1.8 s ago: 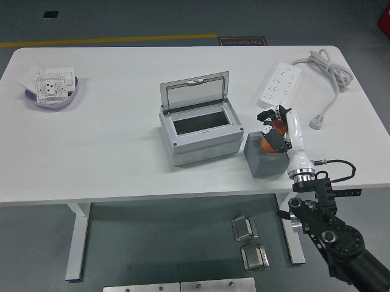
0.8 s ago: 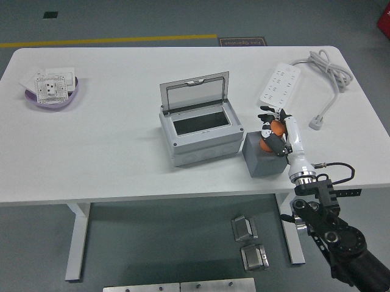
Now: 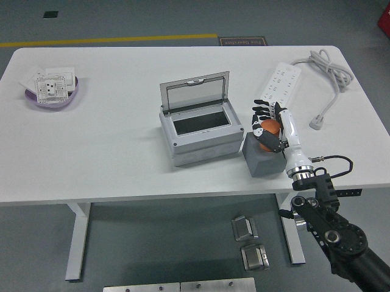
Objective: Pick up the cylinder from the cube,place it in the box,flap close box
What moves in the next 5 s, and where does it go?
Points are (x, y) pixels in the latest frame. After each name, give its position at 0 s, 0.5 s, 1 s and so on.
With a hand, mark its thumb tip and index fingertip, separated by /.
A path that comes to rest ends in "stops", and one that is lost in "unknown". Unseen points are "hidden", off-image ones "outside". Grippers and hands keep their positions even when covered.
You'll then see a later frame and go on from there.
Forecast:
orange cylinder: (269, 135) (271, 136) (272, 136) (272, 136) (272, 136) (273, 135) (274, 135) (273, 131) (262, 115) (230, 105) (210, 112)
white and black robot hand: (255, 115)/(254, 101) (256, 115)/(257, 100) (250, 116)/(260, 99) (247, 119)/(260, 103) (249, 124)/(262, 108) (255, 127)/(265, 110) (260, 125)/(264, 114) (261, 121)/(259, 115) (248, 106)/(245, 101) (213, 97)/(208, 93) (192, 108)/(188, 105)

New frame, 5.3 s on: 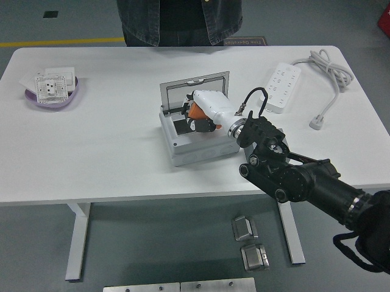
orange cylinder: (204, 116) (200, 117) (198, 117) (194, 124) (190, 129) stops
transparent hinged box lid: (195, 92) (195, 92) (195, 92) (195, 92) (195, 92) (195, 92) (195, 92) (195, 93) (196, 97) (198, 105) (200, 114)
white and black robot hand: (186, 116)/(183, 111) (184, 124)/(178, 116) (182, 125)/(171, 112) (182, 127)/(171, 108) (183, 109)/(176, 87) (189, 77)/(189, 55) (187, 77)/(191, 56) (175, 96)/(183, 73) (178, 108)/(184, 84) (182, 118)/(188, 94) (185, 120)/(193, 97)
human hand on the right: outside outside outside outside outside (183, 50)/(191, 58) (188, 81)/(198, 92) (184, 76)/(197, 89) (183, 75)/(197, 94) (185, 79)/(194, 90) (185, 80)/(194, 95)
human hand on the left: outside outside outside outside outside outside outside (93, 15)/(96, 23) (100, 24)/(98, 29) (106, 27)/(102, 31) (92, 13)/(89, 17)

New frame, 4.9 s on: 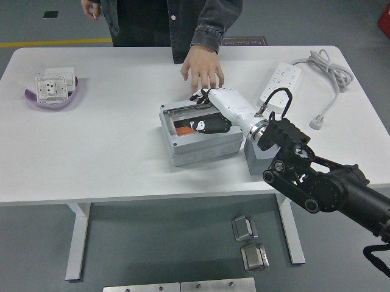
transparent hinged box lid: (199, 112) (202, 122) stops
white and black robot hand: (183, 122)/(190, 99) (195, 113)/(203, 89) (264, 71)/(280, 47) (302, 84)/(312, 71) (313, 86)/(327, 71) (320, 82)/(337, 65) (325, 76)/(344, 59) (326, 77)/(346, 58) (324, 78)/(342, 60) (322, 80)/(341, 61) (315, 83)/(330, 66)
human hand on the left: (97, 15)/(94, 19) (68, 5)/(66, 9) outside outside outside outside outside outside outside outside outside

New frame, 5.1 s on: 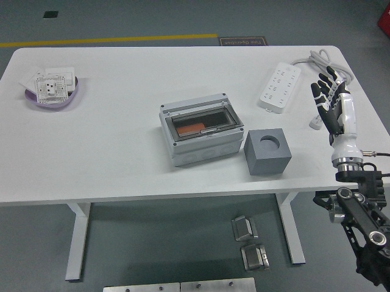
transparent hinged box lid: (202, 122) (202, 122) (202, 122) (202, 122) (202, 122) (202, 122) (201, 118) (198, 104) (195, 95) stops
white and black robot hand: (313, 84)/(328, 67) (310, 81)/(326, 63) (312, 80)/(329, 60) (313, 81)/(330, 63) (311, 83)/(327, 66) (307, 82)/(324, 66) (308, 81)/(326, 63) (311, 79)/(330, 61) (314, 78)/(333, 60) (316, 77)/(335, 60) (318, 77)/(337, 60)
human hand on the right: outside outside outside outside outside (174, 16)/(179, 19) (199, 102)/(207, 115) (203, 101)/(209, 107) (198, 92)/(203, 95) (197, 87)/(196, 93) (186, 111)/(177, 122)
human hand on the left: outside outside outside outside outside (21, 32)/(16, 36) (85, 8)/(84, 11) (122, 6)/(118, 8) (142, 4)/(138, 6) (141, 7)/(136, 9) (143, 8)/(136, 9)

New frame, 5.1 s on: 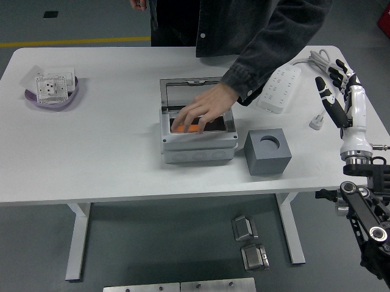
orange cylinder: (185, 129) hidden (269, 133) (274, 136) (274, 136) (274, 136) (274, 136) (272, 136) (273, 135) (271, 128) (244, 116)
white and black robot hand: (318, 77)/(337, 60) (319, 78)/(338, 61) (315, 83)/(334, 66) (298, 96)/(314, 79) (275, 108)/(290, 91) (261, 119)/(279, 99) (250, 128)/(271, 104) (250, 130)/(264, 110) (260, 125)/(259, 117) (258, 117)/(255, 111) (227, 108)/(224, 103)
human hand on the right: (184, 117)/(172, 130) (208, 120)/(207, 136) (264, 106)/(279, 124) (189, 73)/(198, 76) (74, 44)/(80, 45) outside outside outside outside outside outside
human hand on the left: (144, 8)/(136, 9) (140, 7)/(134, 9) (117, 9)/(111, 10) (87, 5)/(82, 7) outside outside outside outside outside outside outside

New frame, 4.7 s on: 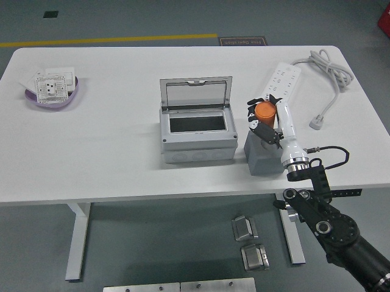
orange cylinder: (265, 119) (225, 114) (208, 111) (200, 116) (196, 117) (192, 120) (184, 127) stops
transparent hinged box lid: (196, 93) (196, 93) (196, 93) (196, 93) (196, 93) (196, 93) (196, 93) (196, 93) (196, 93) (196, 96) (197, 106)
white and black robot hand: (251, 108)/(248, 103) (207, 108)/(202, 103) (190, 108)/(185, 104) (182, 120)/(176, 114) (178, 123)/(173, 115) (171, 121)/(165, 100) (166, 121)/(168, 83) (168, 85)/(175, 45) (186, 83)/(197, 52) (178, 100)/(185, 69) (177, 123)/(180, 92)
human hand on the right: outside outside outside outside outside outside outside outside (134, 60)/(146, 63) (173, 94)/(182, 100) (176, 91)/(183, 100)

